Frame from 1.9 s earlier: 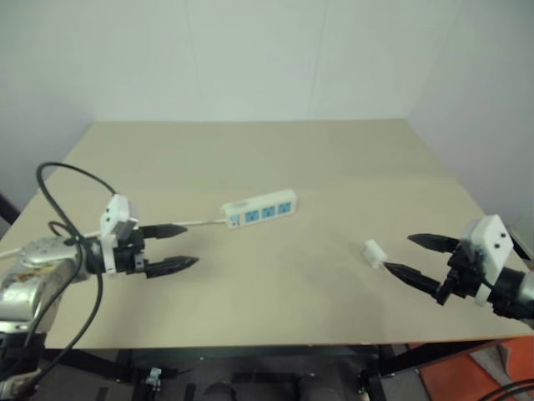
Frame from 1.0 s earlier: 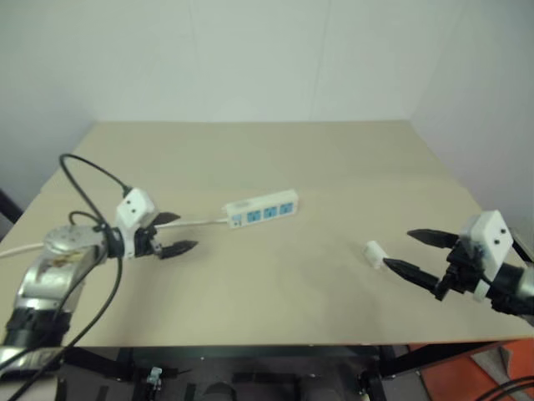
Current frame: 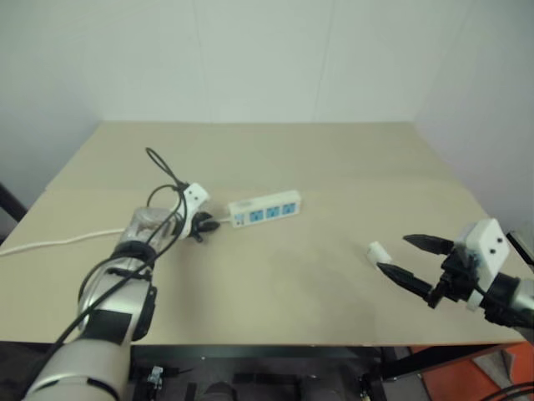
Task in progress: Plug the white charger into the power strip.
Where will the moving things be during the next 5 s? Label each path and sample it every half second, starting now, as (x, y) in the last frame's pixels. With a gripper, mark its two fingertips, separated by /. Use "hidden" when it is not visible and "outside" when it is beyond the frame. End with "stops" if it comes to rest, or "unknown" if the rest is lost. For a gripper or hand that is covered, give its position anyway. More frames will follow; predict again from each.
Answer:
white power strip with blue sockets: (264, 209) (276, 220) (280, 244) (277, 260) (276, 261) (276, 261) (276, 261) (276, 261) (275, 262) (282, 269) (290, 276)
left gripper: (212, 216)/(220, 225) (230, 238)/(236, 244) (228, 258)/(233, 265) (219, 263)/(221, 278) (223, 237)/(223, 266) (238, 239)/(242, 273) (254, 244)/(260, 276) (257, 249)/(262, 281) (253, 251)/(259, 284) (257, 256)/(263, 287) (263, 260)/(269, 291)
right gripper: (402, 237)/(376, 263) (405, 238)/(378, 264) (405, 238)/(378, 264) (401, 237)/(373, 263) (398, 240)/(371, 266) (390, 238)/(364, 264) (384, 235)/(359, 262) (388, 235)/(362, 262) (386, 233)/(362, 261) (391, 225)/(366, 252) (400, 206)/(372, 228)

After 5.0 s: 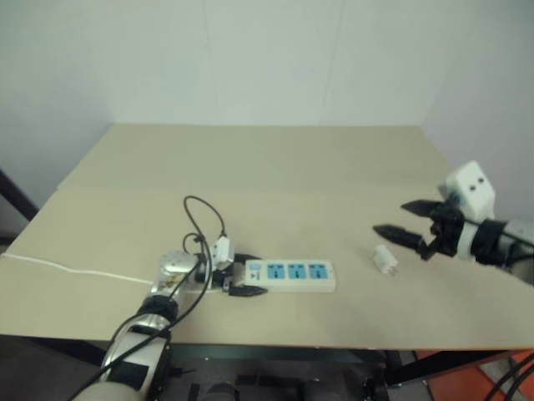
white charger: (385, 259) (387, 260) (388, 261) (378, 250) (361, 232) (335, 217) (307, 233) (279, 249) (276, 254) (278, 255) (280, 257)
right gripper: (400, 206)/(372, 228) (385, 232)/(376, 243) (373, 248)/(368, 258) (363, 239)/(355, 249) (351, 219)/(341, 229) (330, 203)/(320, 213) (301, 220)/(292, 232) (272, 238)/(265, 250) (269, 242)/(263, 255) (271, 242)/(265, 255) (273, 246)/(267, 258)

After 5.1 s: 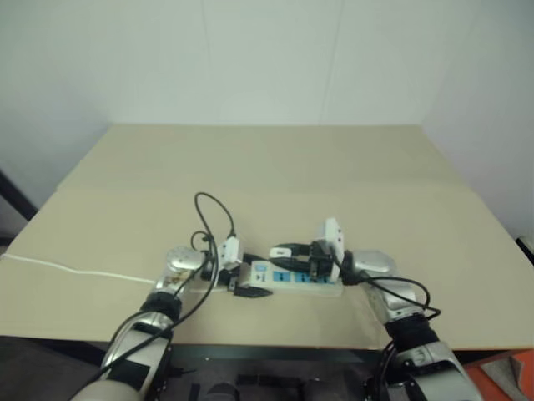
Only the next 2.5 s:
left gripper: (269, 261)/(274, 292) (271, 261)/(275, 293) (265, 262)/(270, 293) (263, 262)/(267, 296) stops
right gripper: (274, 246)/(268, 259) (281, 250)/(275, 264) (273, 251)/(268, 266) (282, 252)/(278, 274) (292, 253)/(288, 282) (296, 255)/(293, 285)

